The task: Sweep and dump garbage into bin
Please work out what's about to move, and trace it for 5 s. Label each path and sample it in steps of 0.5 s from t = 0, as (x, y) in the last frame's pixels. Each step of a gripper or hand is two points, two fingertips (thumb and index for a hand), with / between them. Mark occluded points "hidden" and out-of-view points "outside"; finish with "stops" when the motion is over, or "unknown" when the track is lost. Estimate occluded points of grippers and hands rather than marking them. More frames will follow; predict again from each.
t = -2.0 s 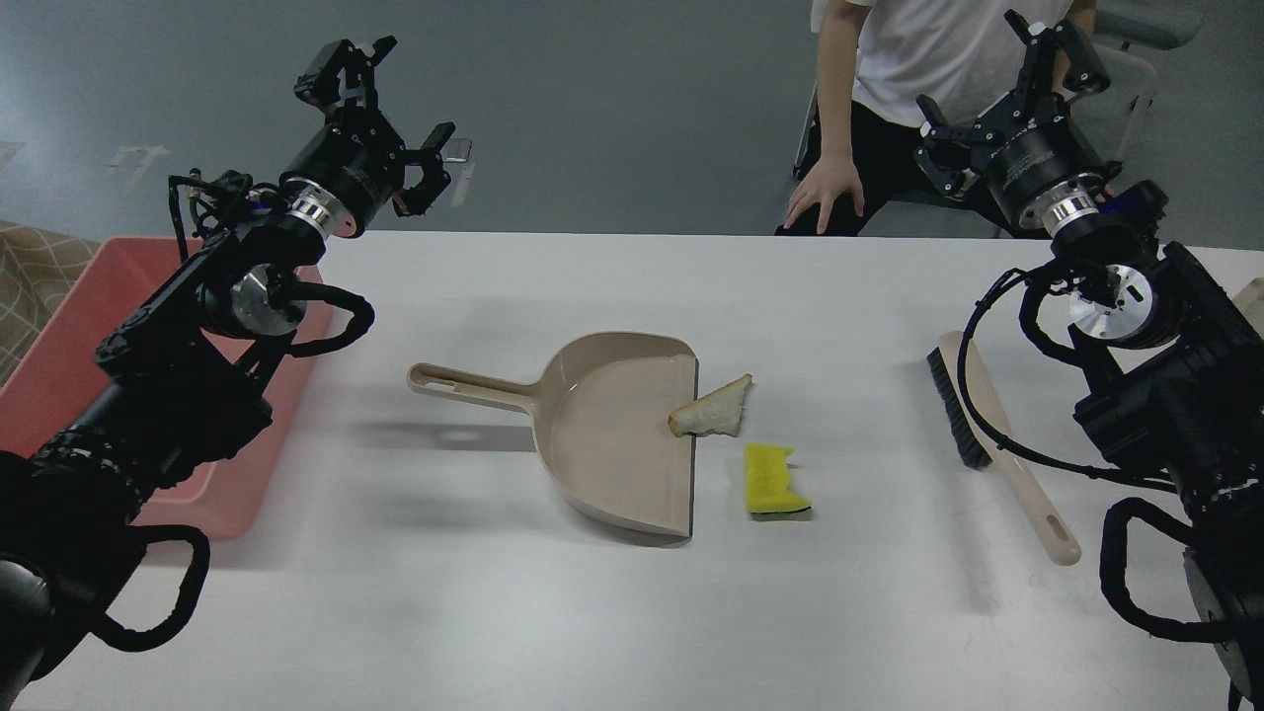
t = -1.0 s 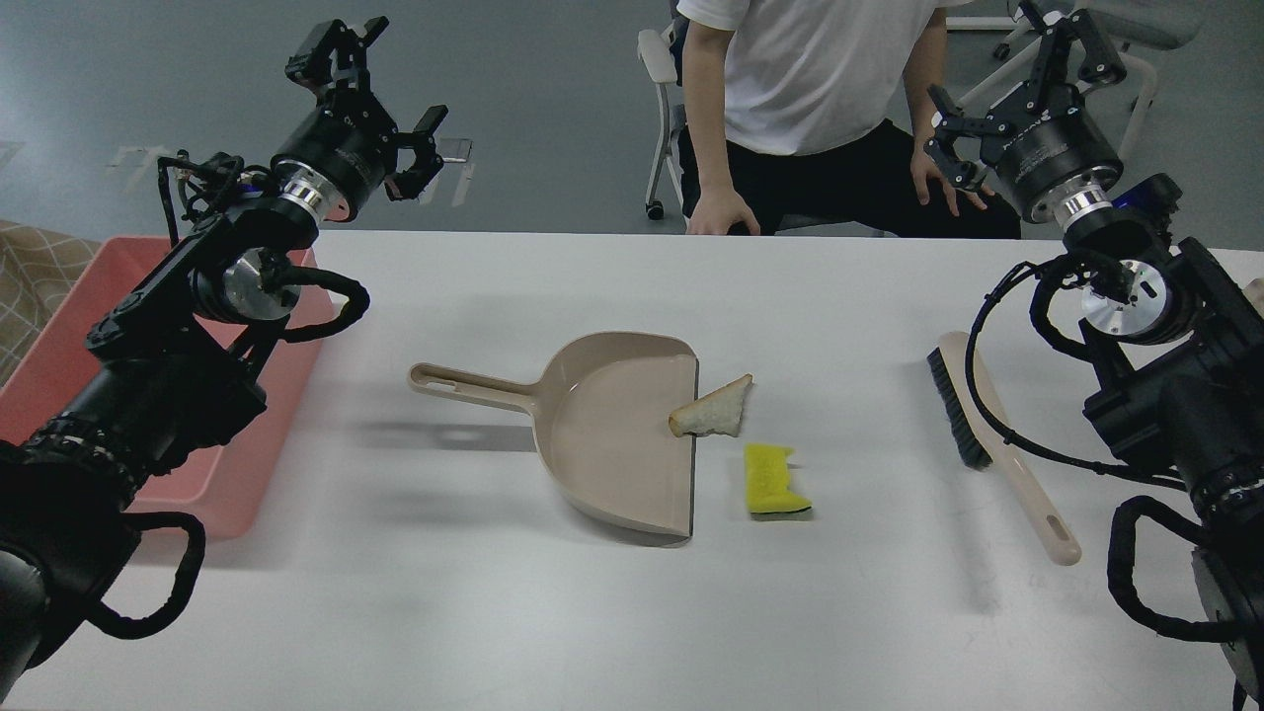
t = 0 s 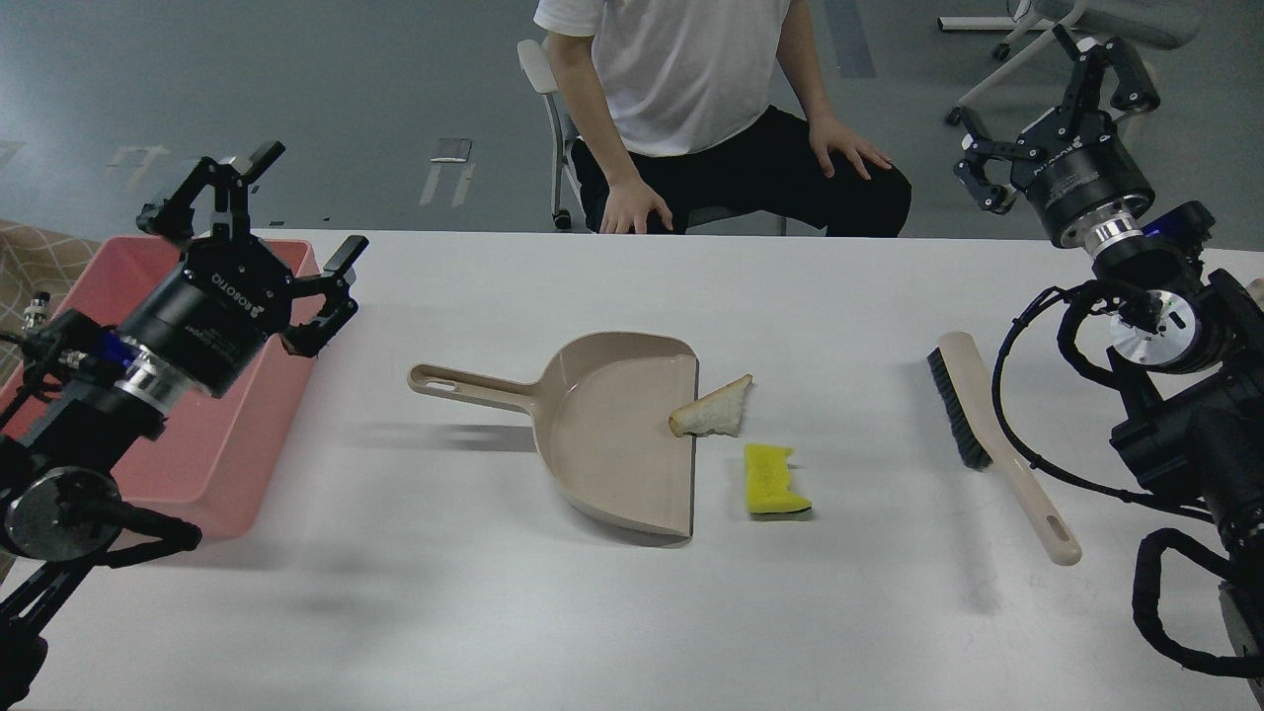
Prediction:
human hand on the left: (670, 225)/(642, 243) (630, 211)/(607, 236) (552, 184)/(533, 212) (472, 172)/(449, 198) (456, 174)/(429, 198) stops
human hand on the right: (829, 176)/(869, 178) (784, 173)/(827, 175) (696, 153)/(735, 155) (624, 113)/(662, 107) (609, 115)/(646, 109) stops
robot's left gripper: (267, 154)/(346, 237) (296, 320)/(357, 384) (335, 359)/(363, 416) (433, 379)/(438, 434) (423, 396)/(420, 450) (432, 362)/(429, 421) (444, 352)/(445, 414) (441, 321)/(448, 379) (453, 319)/(456, 365) (458, 328)/(461, 368) (456, 334)/(458, 371)
robot's right gripper: (1061, 33)/(972, 107) (1072, 31)/(981, 105) (1082, 34)/(991, 107) (1094, 38)/(1002, 111) (1096, 49)/(1005, 121) (1098, 59)/(1008, 130) (1101, 63)/(1010, 134) (1098, 71)/(1008, 141) stops

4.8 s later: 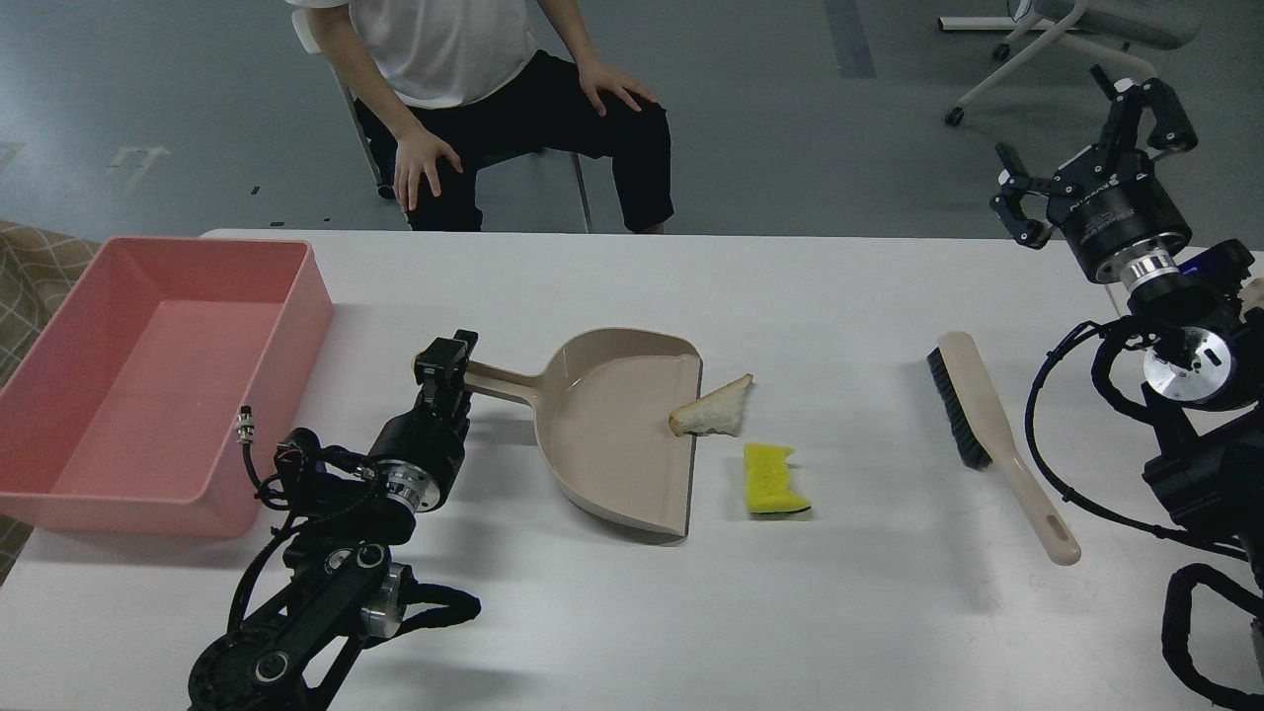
beige dustpan: (602, 421) (602, 421) (604, 417) (620, 376) (630, 370) (627, 367) (612, 375) (604, 392) (599, 406) stops
triangular bread slice: (715, 409) (715, 409) (715, 409) (748, 378) (766, 413) (776, 433) stops
yellow sponge piece: (774, 482) (774, 482) (774, 482) (774, 482) (765, 501) (760, 511) stops
robot's left gripper: (457, 332)/(459, 368) (464, 338)/(467, 370) (465, 343)/(467, 362) (467, 342)/(468, 354) (484, 309)/(485, 320) (464, 302)/(463, 311) (459, 298)/(458, 308) (445, 328)/(445, 341) (441, 349)/(441, 361) stops
robot's right gripper: (1098, 74)/(1008, 144) (1098, 74)/(1008, 143) (1098, 74)/(1008, 143) (1099, 75)/(1009, 144) (1098, 82)/(1009, 150) (1191, 56)/(1100, 136) (1140, 58)/(1130, 140) (1015, 188)/(1070, 218) (1004, 310)/(1072, 315) (1077, 427)/(1148, 426) (1048, 465)/(1123, 462)

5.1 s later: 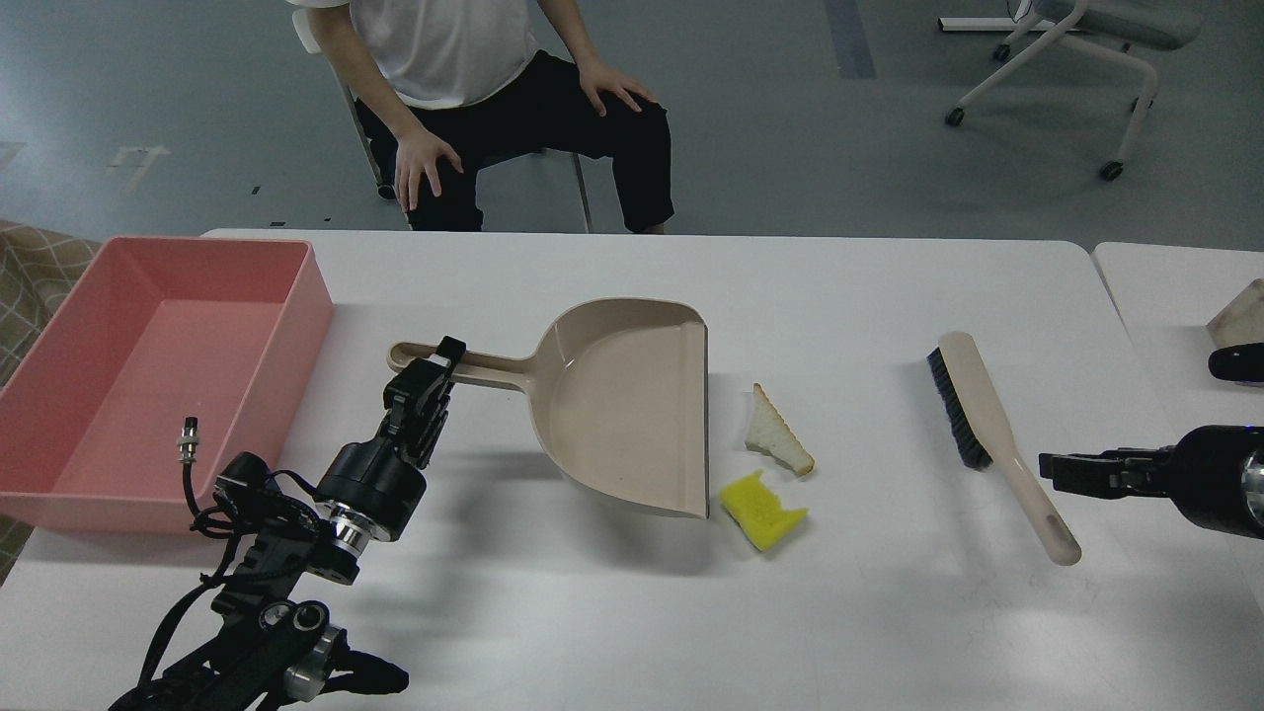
beige dustpan: (602, 401) (594, 411) (594, 411) (594, 411) (593, 411) (590, 417) (582, 433) (574, 451) (563, 469) stops
beige hand brush: (991, 433) (991, 433) (991, 433) (991, 433) (991, 433) (989, 434) (982, 437) (972, 441) (887, 453) (815, 464) (742, 483)
triangular bread slice: (776, 433) (776, 433) (776, 433) (776, 433) (776, 433) (776, 433) (776, 433) (776, 433) (776, 433) (751, 433) (688, 449)
yellow sponge piece: (760, 511) (760, 511) (760, 511) (760, 511) (760, 511) (760, 511) (760, 511) (760, 511) (760, 511) (760, 511) (716, 528)
robot's left gripper: (445, 341)/(445, 353) (439, 349)/(439, 361) (439, 350)/(439, 362) (437, 350)/(437, 362) (437, 351)/(437, 363) (438, 351)/(438, 363) (436, 353)/(436, 365) (420, 387)/(419, 398) (405, 417)/(404, 429) stops
robot's right gripper: (1042, 465)/(1115, 461) (1016, 489)/(1075, 485) (1010, 487)/(1066, 484) (991, 492)/(1038, 490) (1003, 496)/(1041, 495) (1014, 503)/(1026, 502) (1023, 509)/(1028, 509) (1000, 510)/(1005, 510) (923, 528)/(928, 528) (840, 547)/(845, 547) (761, 569)/(766, 569)

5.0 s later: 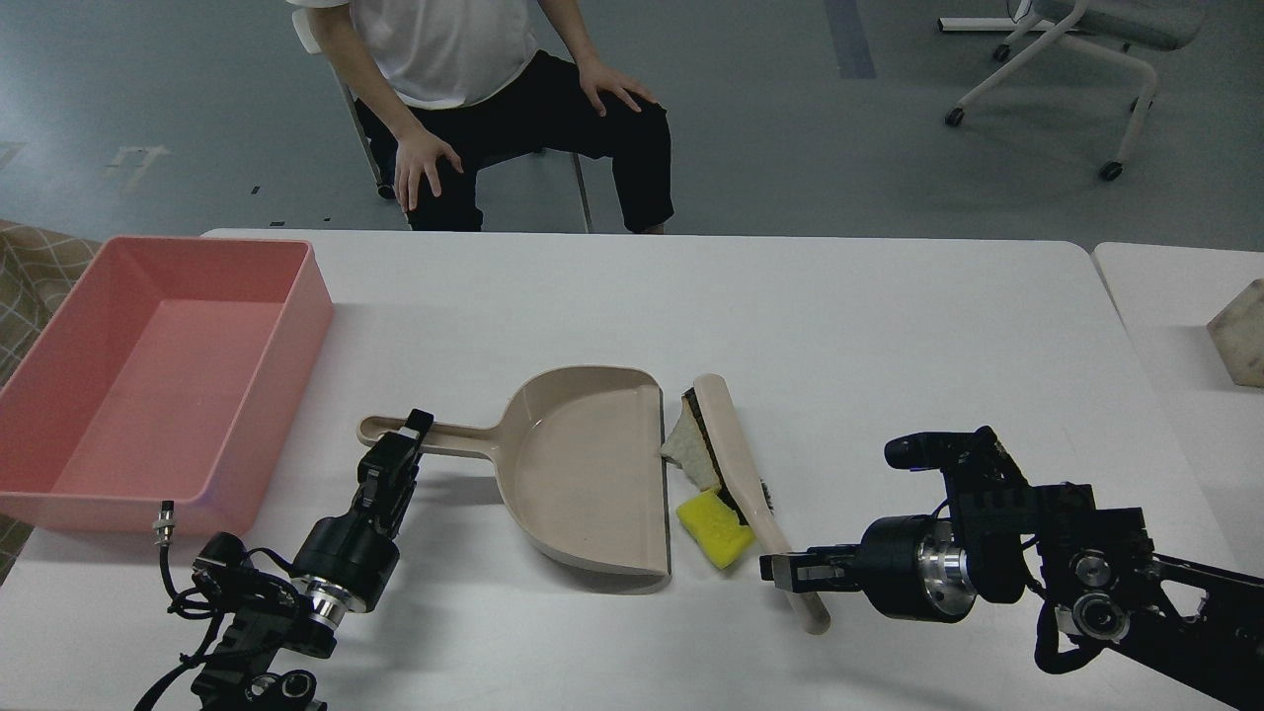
beige dustpan: (565, 466) (571, 463) (574, 464) (576, 467) (576, 468) (574, 470) (570, 470) (566, 468) (563, 450) (561, 423) (555, 399)
beige hand brush: (745, 484) (673, 468) (683, 396) (807, 380) (839, 425) (768, 471) (698, 473) (686, 398) (824, 373) (1009, 406) (1042, 430)
triangular bread slice: (691, 448) (612, 453) (592, 453) (595, 454) (594, 454) (591, 456) (587, 456) (585, 455) (583, 437) (582, 411) (576, 389)
yellow sponge piece: (717, 529) (694, 506) (707, 500) (713, 497) (713, 496) (688, 503) (605, 525) (585, 528) (586, 510) (586, 483) (580, 460)
robot's left gripper: (413, 413)/(412, 424) (417, 412)/(417, 423) (419, 413)/(419, 424) (422, 417)/(422, 428) (422, 415)/(422, 426) (421, 416)/(420, 426) (415, 415)/(414, 426) (412, 420)/(412, 430) (406, 404)/(406, 414) (402, 375)/(403, 386) (388, 359)/(389, 370)
robot's right gripper: (763, 569)/(768, 568) (686, 570)/(691, 569) (700, 474)/(705, 475) (832, 450)/(837, 451) (876, 511)/(882, 512) (803, 556)/(809, 556) (735, 562)/(741, 562) (691, 491)/(697, 492) (837, 448)/(845, 450) (1038, 487)/(1049, 488) (1052, 523)/(1065, 525)

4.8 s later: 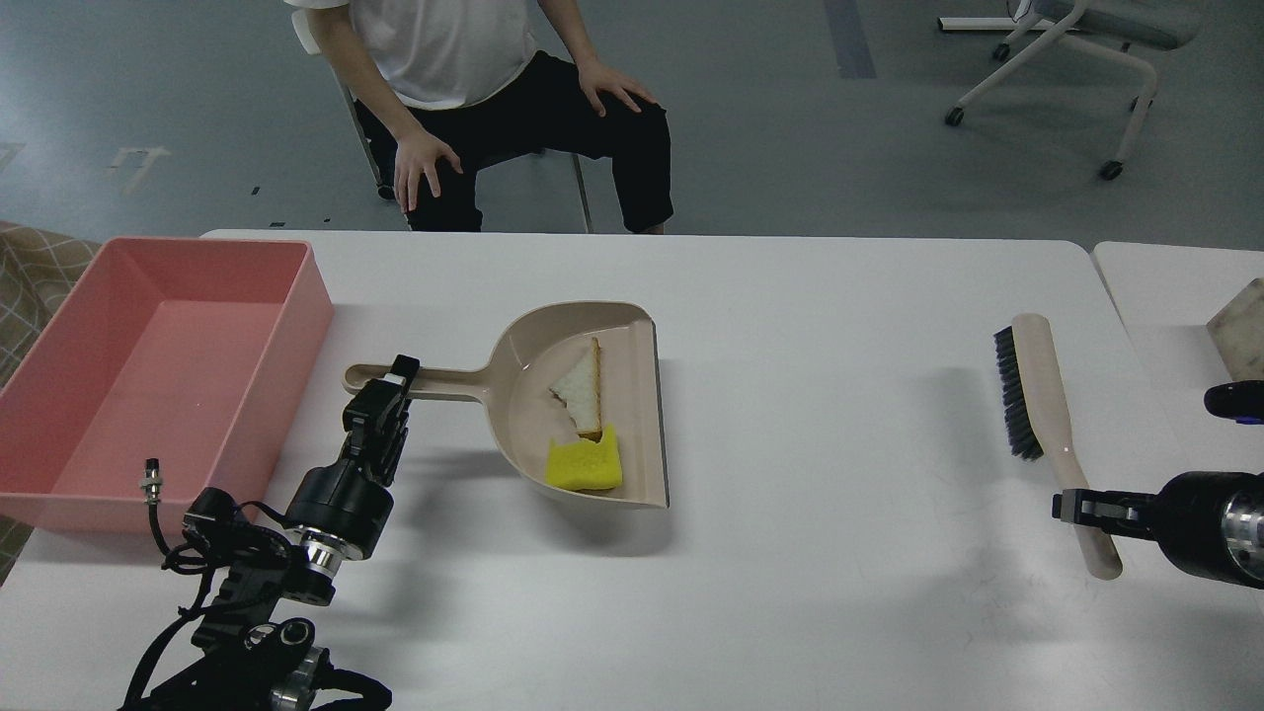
beige dustpan: (557, 399) (550, 398) (543, 397) (541, 396) (539, 391) (530, 380) (503, 370) (464, 336) (382, 277) (245, 277) (122, 290)
beige hand brush: (1045, 425) (1035, 442) (1025, 460) stops
triangular bread slice: (579, 389) (571, 388) (563, 387) (561, 386) (559, 381) (553, 371) (529, 364) (492, 331) (418, 275) (289, 280) (173, 294)
yellow sponge piece: (583, 460) (574, 459) (567, 458) (565, 457) (563, 453) (559, 444) (537, 436) (498, 403) (414, 351) (278, 352) (158, 359)
robot's left gripper: (397, 359)/(398, 370) (382, 359)/(383, 371) (381, 359)/(382, 370) (380, 360)/(381, 371) (376, 349)/(377, 360) (373, 341)/(374, 352) (339, 336)/(341, 348) (284, 299)/(289, 312) (193, 233)/(201, 248) (23, 225)/(40, 242) outside
robot's right gripper: (1057, 508)/(1070, 510) (1041, 523)/(1062, 528) (1024, 530)/(1068, 539) (1019, 492)/(1089, 507) (991, 260)/(1059, 295) (904, 161)/(928, 231) (912, 123)/(876, 211) (951, 93)/(886, 173) (954, 118)/(891, 195) (957, 139)/(895, 214) (967, 146)/(904, 221)

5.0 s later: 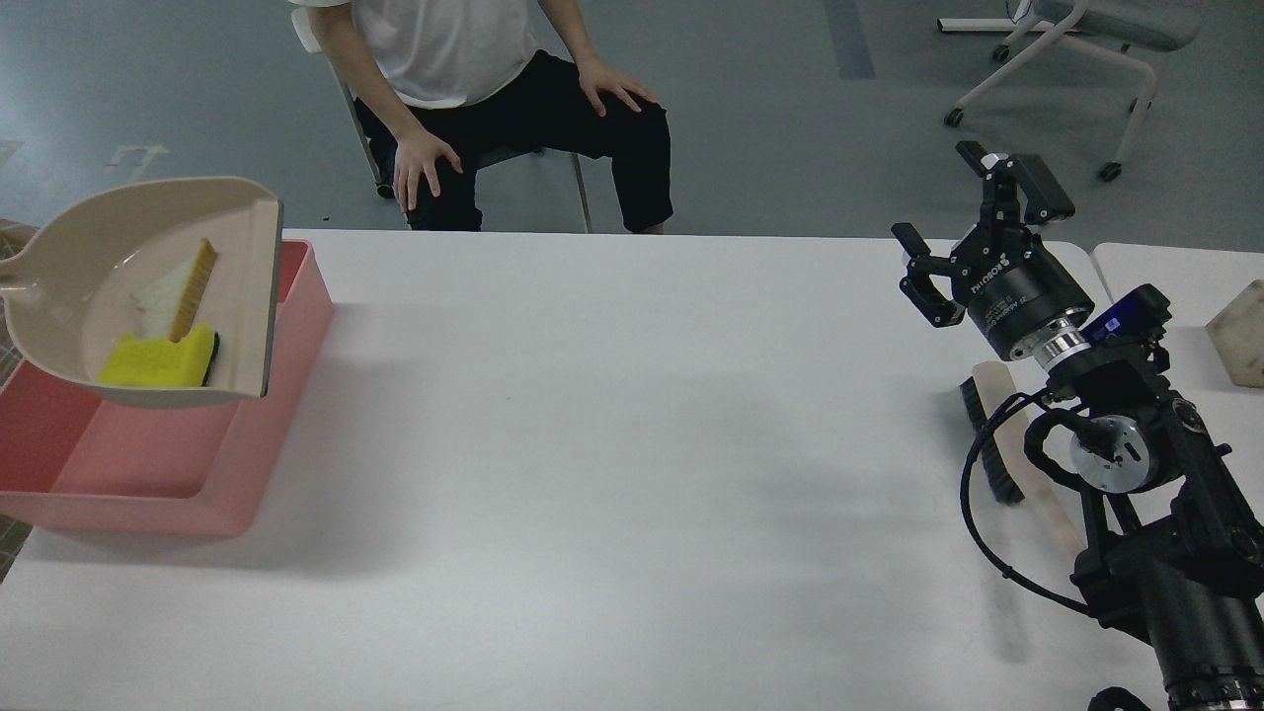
beige dustpan: (124, 290) (73, 286) (48, 301) (44, 314) (42, 310) (31, 297) (19, 291) (10, 263) (42, 186) (204, 172) (354, 251)
triangular bread slice: (176, 294) (115, 292) (83, 309) (77, 323) (81, 319) (99, 315) (142, 341) (189, 409) (184, 444) stops
yellow sponge piece: (160, 359) (104, 351) (73, 364) (66, 378) (63, 376) (62, 367) (91, 370) (156, 418) (186, 474) stops
human hand on the left: (462, 170)/(438, 196) (462, 170)/(438, 196) (462, 170)/(438, 196) (462, 170)/(438, 196) (462, 170)/(438, 196) (462, 170)/(438, 196) (462, 170)/(438, 196) (462, 170)/(438, 196) (463, 171)/(439, 197) (471, 184)/(447, 213) (475, 195)/(451, 225)
human hand on the right: (604, 115)/(640, 109) (604, 115)/(640, 109) (604, 115)/(640, 109) (604, 115)/(640, 109) (604, 115)/(640, 109) (604, 115)/(640, 109) (604, 115)/(640, 109) (604, 115)/(640, 109) (606, 115)/(641, 110) (620, 123)/(653, 122) (629, 128)/(659, 130)
robot's left gripper: outside outside outside outside outside outside outside outside outside outside (189, 185)/(196, 202)
robot's right gripper: (966, 146)/(904, 221) (960, 132)/(896, 207) (964, 113)/(897, 189) (959, 115)/(892, 191) (959, 114)/(892, 190) (962, 125)/(896, 200) (958, 127)/(892, 202) (960, 131)/(895, 206) (968, 129)/(902, 204) (1024, 138)/(954, 211) (1035, 137)/(965, 211)

